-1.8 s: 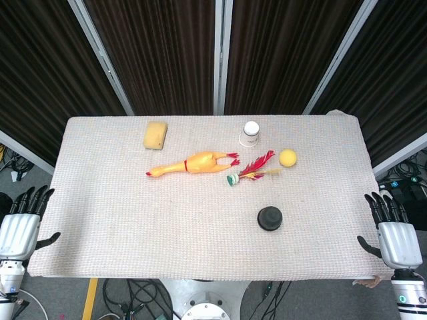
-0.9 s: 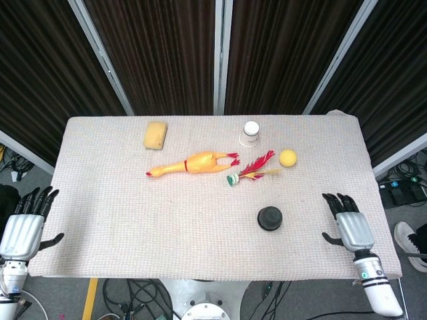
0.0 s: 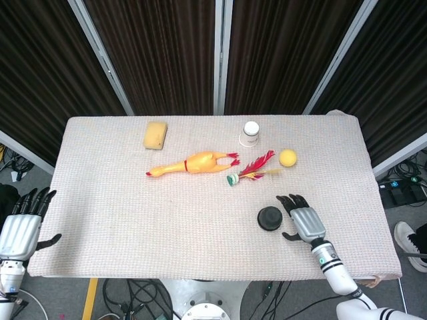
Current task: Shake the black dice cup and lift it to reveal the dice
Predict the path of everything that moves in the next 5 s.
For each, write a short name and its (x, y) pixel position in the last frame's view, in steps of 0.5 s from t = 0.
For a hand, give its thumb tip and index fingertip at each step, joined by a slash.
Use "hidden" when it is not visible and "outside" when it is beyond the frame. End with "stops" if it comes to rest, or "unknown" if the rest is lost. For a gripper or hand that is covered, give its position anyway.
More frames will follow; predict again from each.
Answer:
black dice cup: (270, 217) (270, 217) (270, 217) (270, 218) (274, 211) (284, 192) (300, 192) (296, 198) (291, 193) (299, 182) (298, 193)
black round dice tray: (270, 219) (270, 219) (269, 219) (269, 219) (273, 212) (282, 193) (299, 193) (295, 200) (290, 195) (298, 183) (297, 194)
left robot hand: (61, 235)/(56, 191) (59, 235)/(54, 191) (59, 235)/(54, 191) (60, 235)/(55, 191) (62, 236)/(57, 192) (65, 236)/(61, 192) (65, 236)/(62, 192) (68, 235)/(65, 191) stops
right robot hand: (283, 233)/(277, 197) (274, 233)/(267, 197) (270, 232)/(263, 196) (270, 231)/(263, 195) (274, 225)/(268, 189) (283, 211)/(279, 174) (301, 208)/(295, 178) (296, 213)/(289, 184) (291, 209)/(284, 178) (299, 199)/(294, 167) (300, 207)/(292, 178)

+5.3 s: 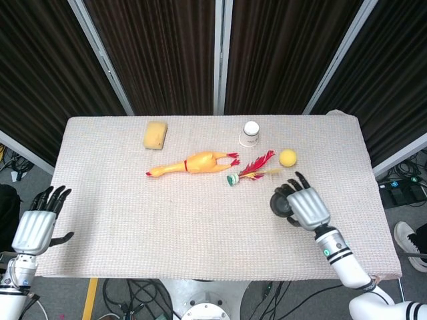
black dice cup: (283, 203) (276, 204) (299, 189) (302, 190) (300, 196) (289, 205) (279, 212) (279, 213) (279, 213) (279, 212) (282, 207)
black round dice tray: (282, 205) (276, 205) (298, 190) (301, 191) (299, 197) (289, 206) (278, 213) stops
left robot hand: (73, 233)/(71, 189) (73, 233)/(70, 190) (71, 235)/(68, 192) (70, 237)/(67, 194) (71, 237)/(68, 194) (70, 238)/(67, 195) (65, 239)/(63, 195) stops
right robot hand: (288, 217)/(276, 190) (281, 217)/(269, 191) (299, 203)/(294, 175) (302, 204)/(298, 176) (300, 210)/(295, 182) (290, 218)/(284, 192) (281, 224)/(273, 199) (284, 230)/(273, 191) (283, 227)/(272, 189) (281, 225)/(271, 191) (283, 219)/(275, 188)

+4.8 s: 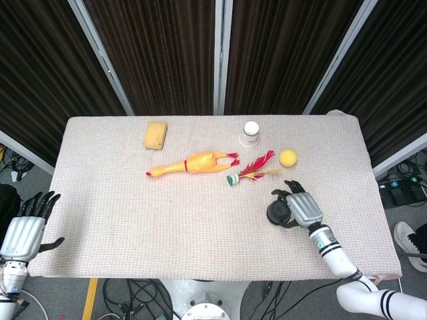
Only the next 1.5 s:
black dice cup: (279, 211) (290, 203) (312, 204) (310, 207)
right robot hand: (280, 223)/(272, 193) (290, 215)/(285, 183) (312, 215)/(310, 181) (313, 217)/(312, 175)

